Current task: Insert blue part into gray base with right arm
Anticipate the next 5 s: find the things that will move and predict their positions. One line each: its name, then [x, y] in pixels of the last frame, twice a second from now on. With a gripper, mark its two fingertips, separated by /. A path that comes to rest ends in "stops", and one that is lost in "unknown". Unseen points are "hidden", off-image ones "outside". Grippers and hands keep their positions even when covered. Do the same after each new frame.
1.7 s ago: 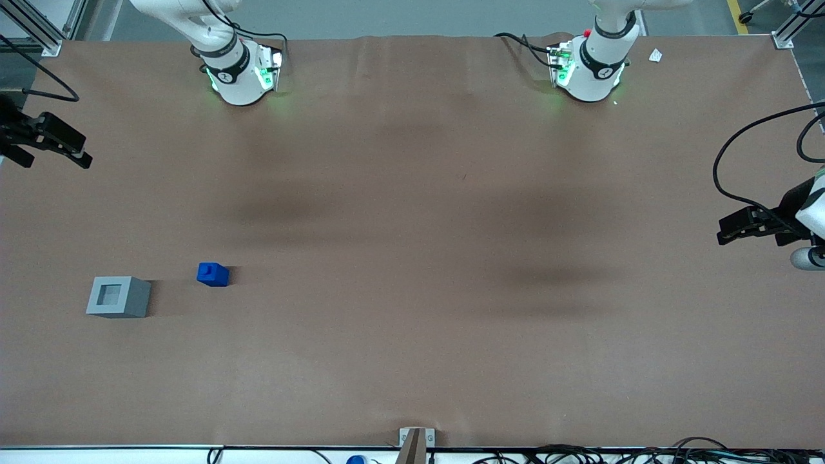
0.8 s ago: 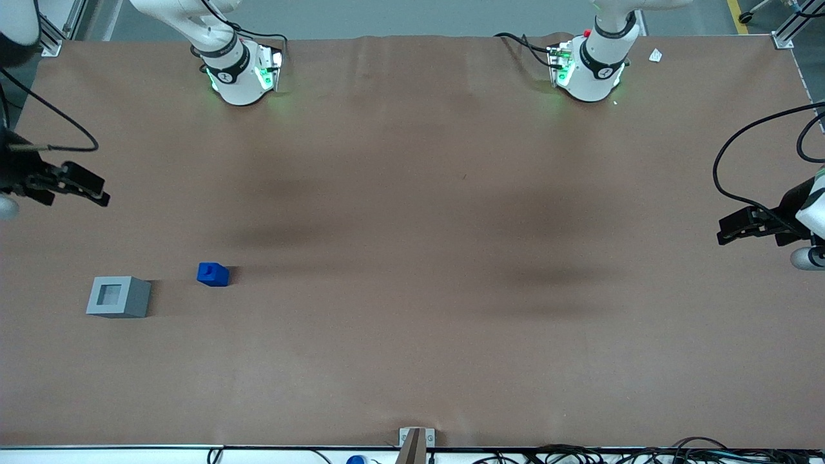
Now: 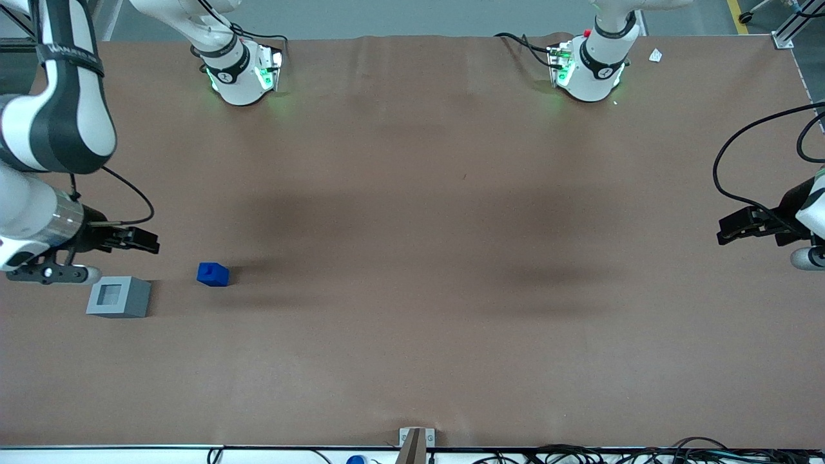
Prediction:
blue block part: [213, 275] [213, 275] [213, 275] [213, 275] [214, 275] [215, 275] [190, 280] [134, 284] [99, 285] stops
gripper: [114, 248]/[156, 249] [159, 271]/[197, 271] [188, 281]/[220, 280] [190, 279]/[221, 279] [195, 276]/[223, 275] [207, 271]/[225, 271] [190, 278]/[209, 278] [112, 282]/[133, 281] [92, 284]/[113, 284] stops

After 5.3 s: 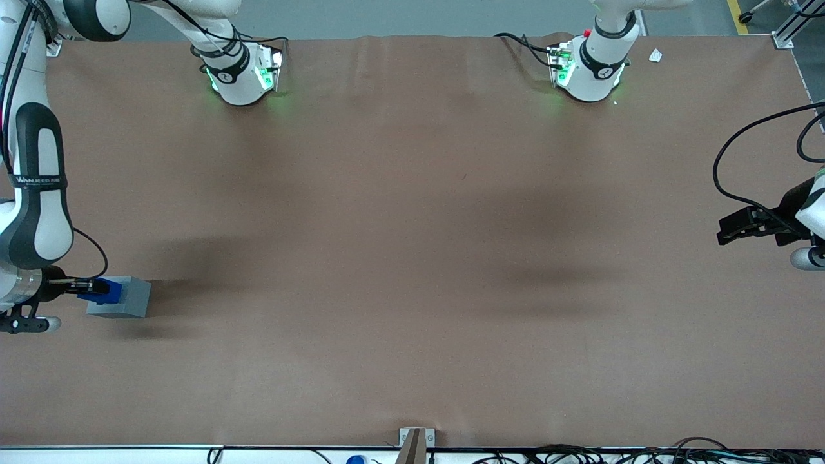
gripper: [90, 289]/[110, 289] [87, 291]/[107, 292] [88, 292]/[108, 293] [89, 292]/[108, 293] [93, 286]/[112, 286] [94, 285]/[115, 285] [80, 286]/[117, 286] [36, 282]/[83, 278] [25, 249]/[75, 244] [23, 207]/[75, 204] [29, 162]/[81, 159]

